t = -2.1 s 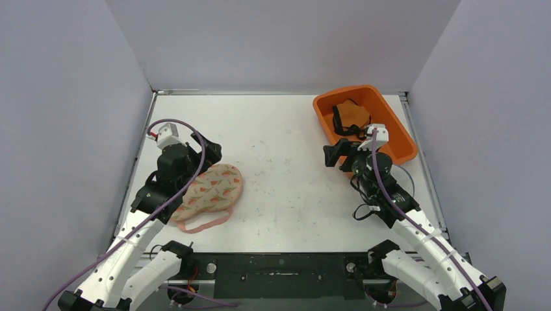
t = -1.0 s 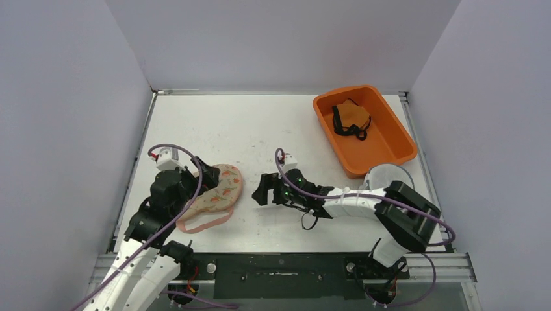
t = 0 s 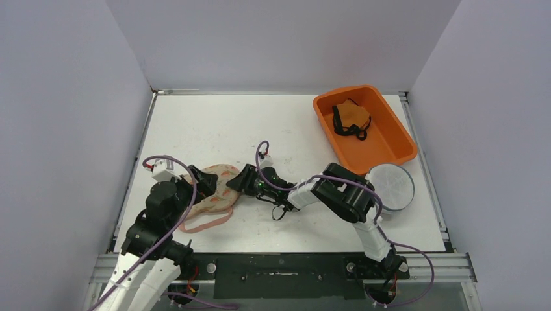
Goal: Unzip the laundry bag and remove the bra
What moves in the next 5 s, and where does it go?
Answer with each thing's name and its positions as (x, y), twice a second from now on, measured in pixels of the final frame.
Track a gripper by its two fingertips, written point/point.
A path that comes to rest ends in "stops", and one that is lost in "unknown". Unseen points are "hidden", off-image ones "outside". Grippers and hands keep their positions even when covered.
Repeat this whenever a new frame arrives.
floral mesh laundry bag: (207, 193) (224, 198) (256, 197) (262, 204) (263, 204) (263, 204) (263, 205) (267, 205) (274, 202) (273, 197) (270, 196)
robot's left gripper: (196, 184)/(216, 175) (197, 185)/(217, 177) (212, 193)/(231, 186) (213, 199)/(233, 190) (214, 201)/(235, 192) (223, 206)/(244, 200) (241, 216)/(263, 217) (246, 208)/(267, 204) (256, 198)/(276, 195) (258, 193)/(277, 189) (238, 194)/(259, 188)
robot's right gripper: (227, 184)/(232, 185) (254, 185)/(254, 185) (293, 198)/(294, 198) (291, 202)/(305, 205) (293, 178)/(313, 180) (271, 156)/(290, 156) (267, 165)/(285, 164) (276, 179)/(295, 179) (290, 193)/(308, 195) (290, 207)/(309, 208) (294, 191)/(314, 192)

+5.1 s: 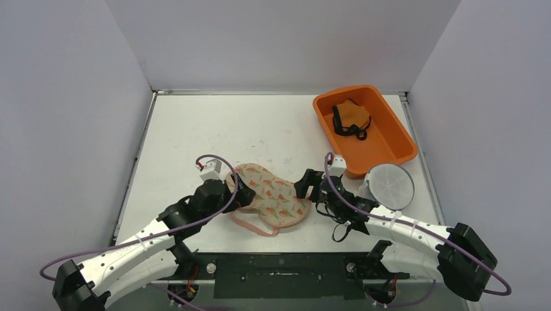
floral mesh laundry bag: (269, 196) (267, 195) (265, 194) (263, 192) (265, 192) (267, 194) (269, 193) (266, 184) (262, 173) (263, 173) (263, 179)
robot's left gripper: (234, 198)/(255, 192) (231, 213)/(239, 209) (238, 180)/(246, 176) (225, 168)/(244, 158) (242, 220)/(262, 217) (241, 225)/(259, 220) (242, 213)/(256, 207) (226, 195)/(241, 186) (216, 195)/(236, 184) (229, 215)/(250, 208) (233, 219)/(254, 212)
robot's right gripper: (296, 184)/(314, 185) (294, 197)/(301, 196) (282, 214)/(292, 213) (288, 185)/(305, 187) (281, 156)/(297, 160) (281, 161)/(288, 163) (296, 190)/(303, 191) (300, 201)/(314, 202) (302, 177)/(317, 181) (293, 157)/(303, 160) (299, 182)/(304, 184)

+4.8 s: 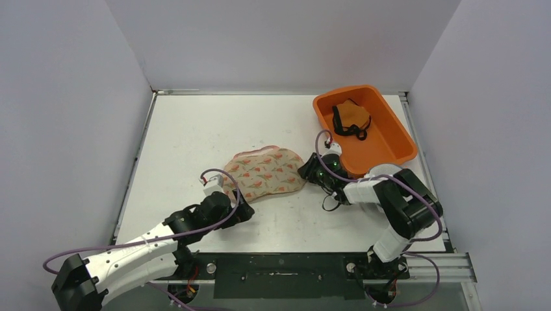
floral mesh laundry bag: (263, 174) (262, 185) (259, 188) (258, 188) (256, 187) (256, 186) (255, 187) (253, 180) (251, 167) (230, 162) (230, 167)
robot's left gripper: (233, 218)/(254, 211) (235, 215)/(255, 208) (241, 218)/(257, 209) (247, 218)/(260, 207) (249, 218)/(261, 207) (254, 213)/(263, 202) (259, 210)/(265, 199) (258, 200)/(258, 199) (251, 177)/(251, 177) (233, 170)/(233, 170) (239, 173)/(239, 173)
robot's right gripper: (299, 170)/(304, 171) (287, 205)/(298, 206) (295, 208)/(311, 210) (284, 208)/(294, 213) (280, 211)/(281, 212) (279, 208)/(279, 209) (278, 208)/(278, 208) (278, 210)/(279, 210) (264, 217)/(281, 212) (273, 212)/(291, 204) (252, 213)/(268, 202)

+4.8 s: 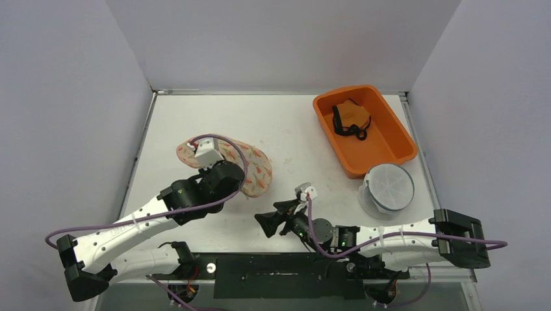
floral mesh laundry bag: (227, 164) (233, 171) (238, 176) (239, 174) (240, 172) (240, 171) (241, 171) stops
robot's left gripper: (236, 171)/(236, 171) (241, 178)/(242, 178) (243, 180)/(243, 180) (243, 180)/(243, 180) stops
robot's right gripper: (257, 214)/(273, 204) (254, 205)/(266, 198) (255, 204)/(265, 198) (253, 204)/(262, 199) (251, 204)/(262, 197) (256, 194)/(265, 189) (255, 190)/(261, 187) (256, 192)/(261, 189) (258, 192)/(262, 189) (260, 190)/(260, 190) (265, 193)/(265, 193)

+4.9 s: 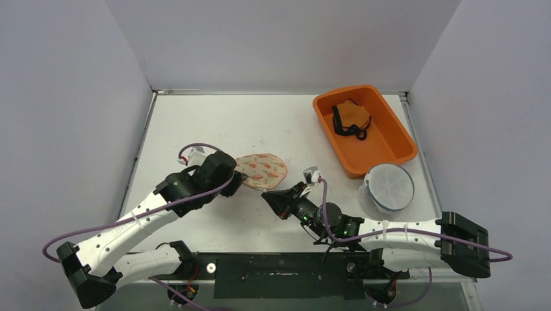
floral mesh laundry bag: (244, 171) (255, 178) (266, 185) (267, 187) (259, 186) (258, 186) (258, 186) (263, 185) (286, 185) stops
robot's left gripper: (245, 176)/(245, 176) (255, 181)/(256, 181) (262, 187)/(266, 187) (244, 203)/(263, 199) (244, 225)/(256, 214) (247, 221)/(253, 213) (247, 217)/(247, 217) (249, 214)/(249, 213) (258, 200)/(266, 197) (243, 209)/(258, 200) (249, 218)/(259, 207)
robot's right gripper: (264, 192)/(264, 192) (276, 203)/(277, 203) (284, 217)/(285, 217) (278, 228)/(278, 228) (259, 229)/(259, 229) (254, 228)/(254, 228) (257, 229)/(257, 229) (275, 227)/(275, 226) (279, 227)/(279, 227) (264, 222)/(264, 222) (259, 224)/(259, 224)

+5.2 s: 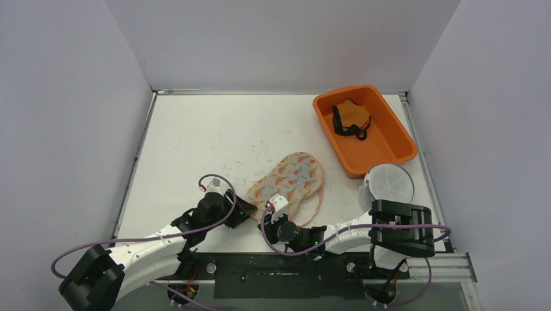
floral mesh laundry bag: (286, 186) (286, 186) (288, 186) (298, 188) (293, 194) (291, 197) (290, 197) (291, 198) (287, 200) (283, 201) (283, 203)
robot's left gripper: (251, 214)/(256, 208) (253, 210)/(253, 210) (254, 204)/(254, 204) (253, 193)/(260, 189) (239, 209)/(253, 198) (251, 215)/(257, 210) (252, 207)/(252, 207) (252, 206)/(252, 206) (239, 197)/(246, 192) (241, 212)/(253, 201) (254, 219)/(267, 209)
robot's right gripper: (258, 225)/(259, 225) (261, 223)/(262, 223) (280, 221)/(281, 221) (277, 225)/(278, 225) (260, 221)/(260, 221) (259, 222)/(259, 222) (265, 222)/(265, 221) (280, 220)/(280, 220) (279, 224)/(280, 224) (269, 225)/(270, 225) (268, 225)/(268, 224)

